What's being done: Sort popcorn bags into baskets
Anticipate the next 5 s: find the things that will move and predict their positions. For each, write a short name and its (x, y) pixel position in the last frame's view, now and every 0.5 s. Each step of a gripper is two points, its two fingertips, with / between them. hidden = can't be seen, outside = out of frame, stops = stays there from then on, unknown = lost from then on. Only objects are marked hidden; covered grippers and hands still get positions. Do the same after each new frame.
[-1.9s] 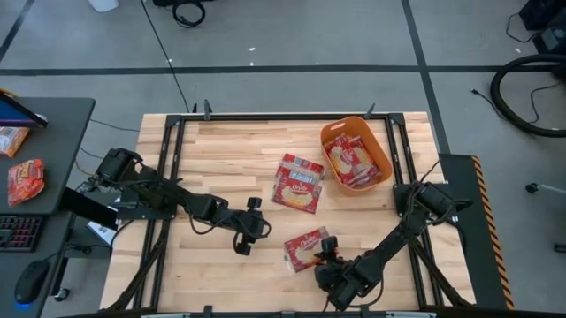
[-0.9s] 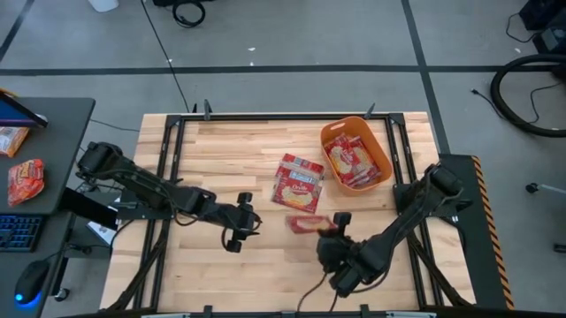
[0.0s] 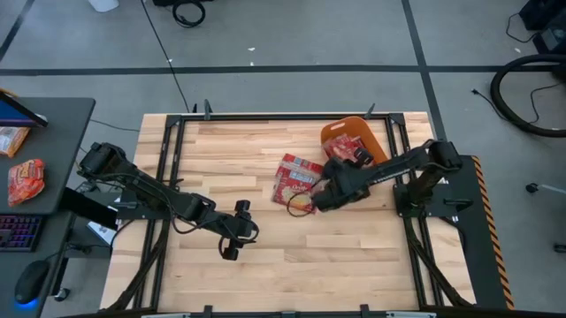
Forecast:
robot's left gripper: (259, 231)/(256, 242) (262, 226)/(261, 237) (273, 214)/(273, 224) (273, 202)/(272, 212) (278, 196)/(277, 205) (276, 200)/(276, 200) (277, 201)/(277, 204) (274, 197)/(272, 204) (273, 195)/(272, 198) (273, 197)/(273, 197) (274, 200)/(274, 200)
robot's right gripper: (346, 160)/(346, 160) (347, 160)/(350, 157) (308, 187)/(310, 181) (301, 204)/(303, 198) (299, 210)/(300, 204) (295, 219)/(296, 212) (300, 217)/(301, 210) (299, 217)/(301, 210) (298, 218)/(299, 211) (298, 219)/(300, 210) (297, 216)/(299, 203)

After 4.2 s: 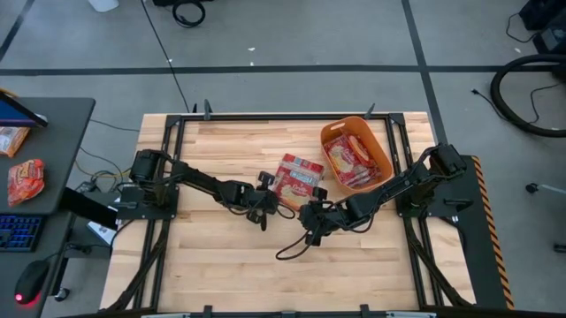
red popcorn bag: (295, 193) (296, 192) (297, 192) (298, 192) (309, 177) (340, 151) (343, 149) (343, 153) stops
red and blue popcorn bag: (300, 171) (300, 171) (300, 171) (300, 171) (300, 171) (300, 171) (300, 171) (300, 171) (300, 171) (294, 184) (286, 211)
robot's left gripper: (272, 195)/(272, 196) (274, 199)/(274, 200) (276, 201)/(276, 201) (270, 199)/(269, 201) (256, 199)/(256, 204) (252, 202)/(252, 208) (262, 199)/(262, 205) (275, 188)/(275, 194) (284, 173)/(284, 178) (278, 178)/(279, 182) (262, 210)/(262, 215)
robot's right gripper: (298, 219)/(299, 212) (298, 218)/(300, 207) (297, 214)/(300, 201) (301, 205)/(301, 204) (312, 188)/(312, 186) (347, 159)/(348, 158) (349, 159)/(352, 155) (331, 167)/(336, 161) (315, 189)/(319, 182) (313, 196)/(317, 188) (308, 222)/(310, 214)

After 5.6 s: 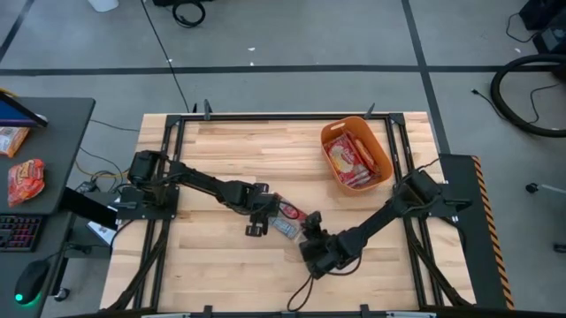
red and blue popcorn bag: (285, 217) (284, 217) (294, 208) (316, 173) (336, 164) (357, 155) stops
robot's left gripper: (264, 214)/(263, 219) (265, 214)/(264, 219) (268, 206)/(267, 212) (267, 214)/(266, 220) (267, 214)/(267, 219) (270, 216)/(269, 221) (259, 213)/(258, 219) (242, 213)/(241, 219) (231, 203)/(230, 209) (221, 186)/(221, 186) (220, 184)/(220, 184)
robot's right gripper: (304, 231)/(302, 224) (296, 226)/(295, 223) (305, 218)/(305, 218) (327, 185)/(327, 185) (359, 159)/(360, 159) (370, 168)/(373, 165) (366, 168)/(371, 163) (354, 173)/(358, 169) (350, 179)/(351, 176) (354, 171)/(354, 170) (353, 173)/(353, 172)

